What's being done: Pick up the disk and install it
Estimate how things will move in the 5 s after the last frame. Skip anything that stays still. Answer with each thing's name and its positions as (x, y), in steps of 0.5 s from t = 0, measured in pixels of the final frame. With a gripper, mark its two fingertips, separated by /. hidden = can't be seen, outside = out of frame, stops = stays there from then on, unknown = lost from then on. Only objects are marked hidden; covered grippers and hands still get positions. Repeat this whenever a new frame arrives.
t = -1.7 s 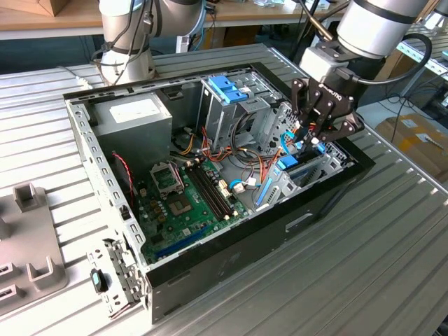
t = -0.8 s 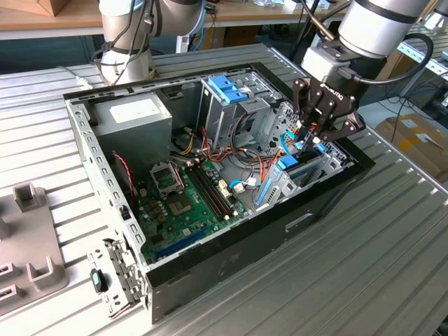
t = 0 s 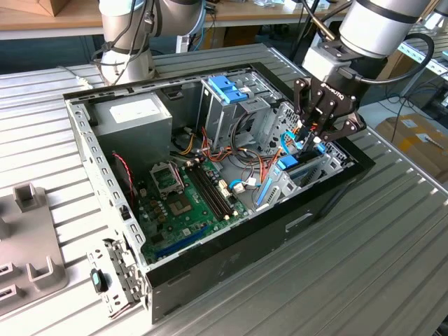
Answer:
gripper: (303, 138)/(310, 146) (303, 138)/(311, 146) (304, 138)/(312, 145) (304, 138)/(312, 145) (304, 138)/(312, 145) (305, 138)/(313, 145) (309, 136)/(316, 143) stops

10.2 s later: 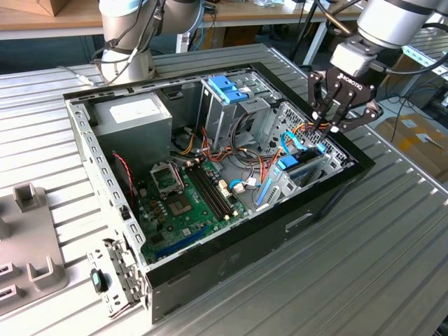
gripper: (317, 129)/(326, 135) (317, 129)/(326, 135) (318, 128)/(327, 134) (318, 127)/(328, 133) (319, 127)/(329, 132) (321, 126)/(330, 132) (322, 126)/(332, 131) stops

